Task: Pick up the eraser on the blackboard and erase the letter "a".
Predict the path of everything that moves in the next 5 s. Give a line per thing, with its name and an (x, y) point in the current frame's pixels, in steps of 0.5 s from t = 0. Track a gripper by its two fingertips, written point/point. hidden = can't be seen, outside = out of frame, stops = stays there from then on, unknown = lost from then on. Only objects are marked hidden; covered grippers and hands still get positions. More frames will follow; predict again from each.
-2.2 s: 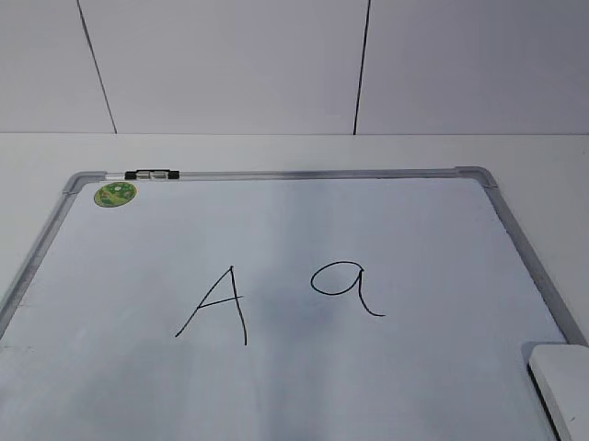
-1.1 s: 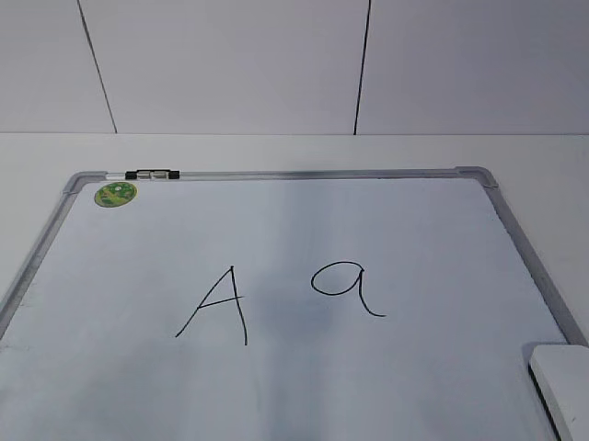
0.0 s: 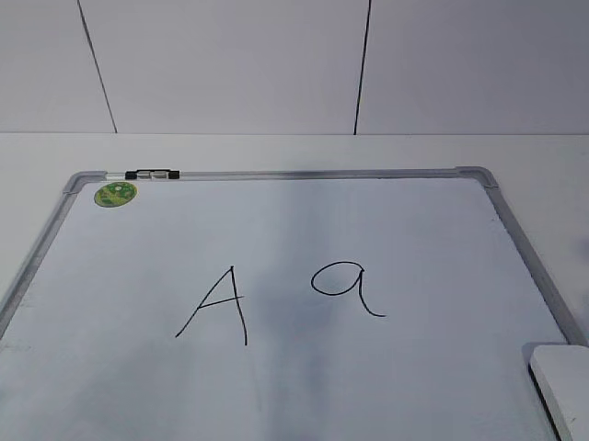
robot's right gripper: outside outside outside outside outside outside outside outside (580, 425)/outside (577, 424)/outside (570, 429)/outside

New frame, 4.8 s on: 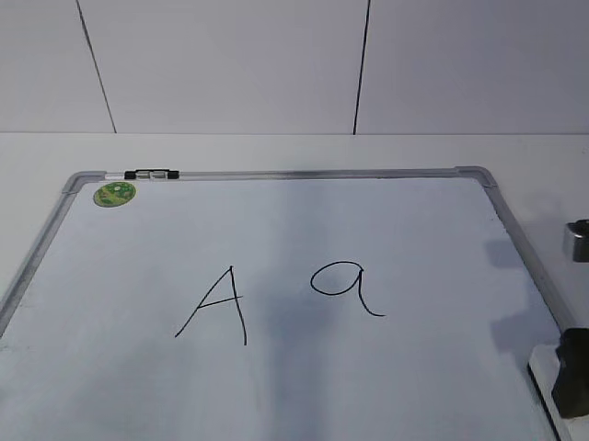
white eraser: (578, 402) (578, 402) (578, 402) (578, 402) (578, 402) (578, 402) (578, 402) (579, 403) (582, 398) (587, 379) (587, 363)
robot's right gripper: (573, 422)/outside (567, 432)/outside (560, 439)/outside (555, 436)/outside (562, 436)/outside (565, 436)/outside (565, 436)/outside (566, 437)/outside outside outside outside

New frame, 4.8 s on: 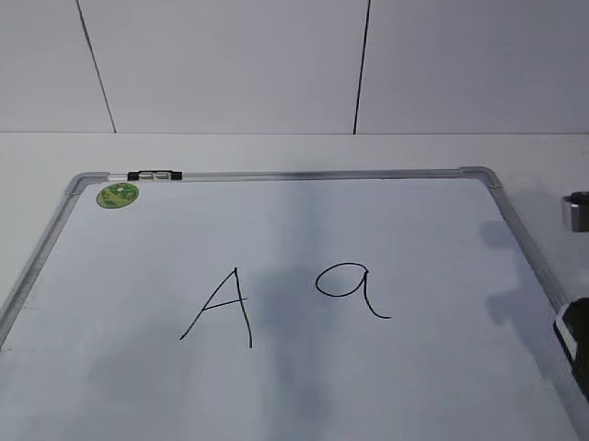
white eraser: (587, 368) (587, 355) (587, 342) (587, 336) (587, 336) (587, 336) (587, 336) (587, 336) (587, 338) (584, 307) (461, 292)
robot's left gripper: outside outside outside/(7, 266) (34, 243)/(57, 242) (48, 270)/(67, 269) (52, 273)/(70, 272) (55, 274)/(70, 274) (60, 279)/(68, 279) (66, 282)/(68, 282) stops
robot's right gripper: outside outside outside outside outside outside outside outside outside (575, 327)/outside (416, 292)/(464, 268)

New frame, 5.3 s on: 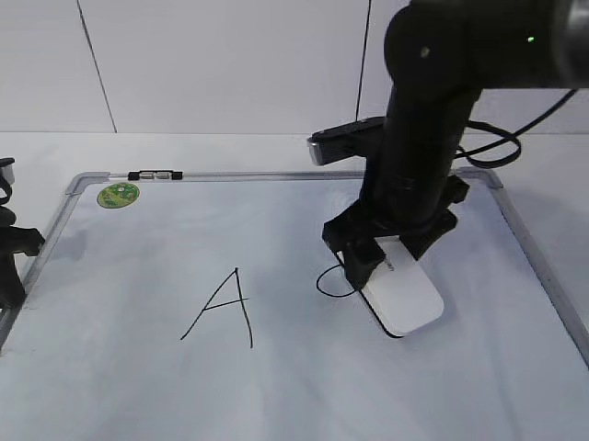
white eraser: (390, 285) (367, 289) (361, 288) (359, 290) (341, 307) (348, 295) (387, 267) (367, 279) (356, 292) (426, 285) (497, 278)
robot's right gripper: (361, 285)/(404, 263) (335, 291)/(374, 270) (328, 292)/(368, 273) (327, 295)/(367, 275) (316, 305)/(354, 281) (308, 307)/(345, 277) (366, 268)/(404, 247) (325, 288)/(363, 263) (310, 287)/(351, 259) (389, 215)/(438, 196) (508, 281)/(563, 268)

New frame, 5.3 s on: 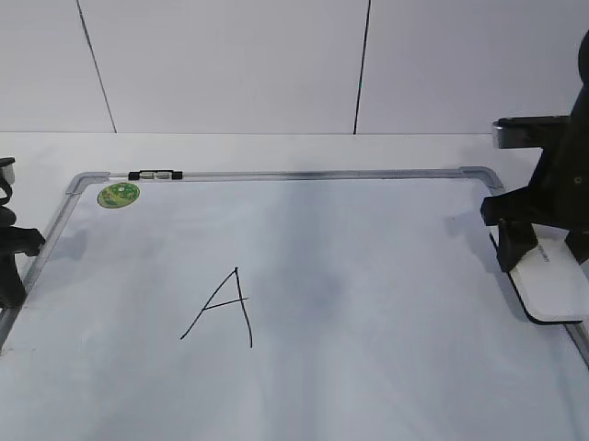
white eraser: (542, 274) (534, 285) (528, 286) stops
robot's left gripper: (65, 282)/(68, 281) (65, 282)/(68, 281) (65, 282)/(68, 281) (65, 282)/(68, 281) (65, 282)/(68, 282) (52, 273)/(73, 273) (41, 209)/(77, 208) outside/(16, 57) outside outside outside
robot's right gripper: (512, 273)/(568, 267) (505, 287)/(559, 283) (501, 290)/(553, 286) (494, 279)/(550, 275) (520, 224)/(583, 218) (571, 158)/outside outside outside outside outside outside

